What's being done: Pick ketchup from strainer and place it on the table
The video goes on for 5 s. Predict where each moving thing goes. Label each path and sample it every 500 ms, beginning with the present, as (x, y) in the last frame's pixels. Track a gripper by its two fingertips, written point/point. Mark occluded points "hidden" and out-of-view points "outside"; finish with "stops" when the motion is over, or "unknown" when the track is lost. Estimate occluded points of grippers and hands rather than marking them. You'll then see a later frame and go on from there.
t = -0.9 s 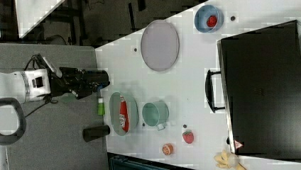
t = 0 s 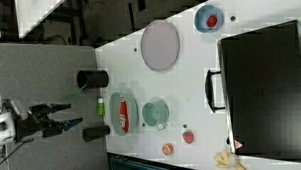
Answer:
red ketchup bottle: (124, 114) (124, 114) (124, 114) (124, 114) (124, 114) (117, 113) (109, 112) (101, 111) (121, 105) (149, 99) (176, 92)
black robot gripper: (82, 119)/(71, 106) (91, 121)/(81, 116) (102, 120)/(93, 121) (114, 117)/(106, 119) (126, 119)/(120, 120) (121, 119)/(115, 120) (113, 118)/(106, 119) (104, 117)/(97, 118) (124, 111)/(118, 113) (152, 105)/(145, 106) (179, 99)/(173, 100)

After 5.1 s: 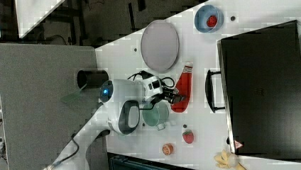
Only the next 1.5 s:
black robot gripper: (185, 97)/(180, 99) (167, 95)/(159, 93) (149, 93)/(138, 87) (131, 91)/(117, 81)

